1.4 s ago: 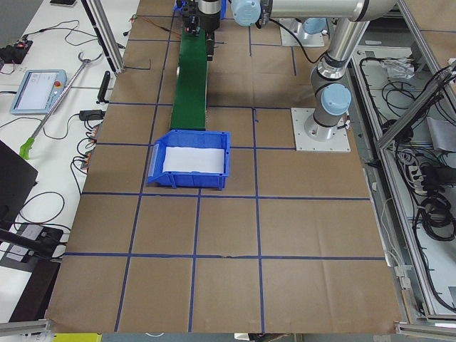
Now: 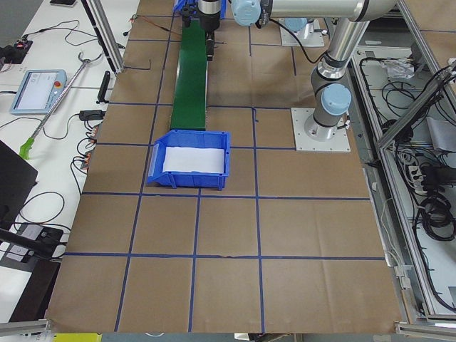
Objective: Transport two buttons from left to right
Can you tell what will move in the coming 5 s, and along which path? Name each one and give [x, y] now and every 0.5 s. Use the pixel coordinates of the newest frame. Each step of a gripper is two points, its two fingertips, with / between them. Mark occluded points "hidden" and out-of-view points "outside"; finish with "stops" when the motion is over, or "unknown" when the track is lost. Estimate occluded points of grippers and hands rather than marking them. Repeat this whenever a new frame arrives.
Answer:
robot's right gripper: outside outside outside [201, 2]/outside [200, 1]/outside outside outside outside outside outside outside

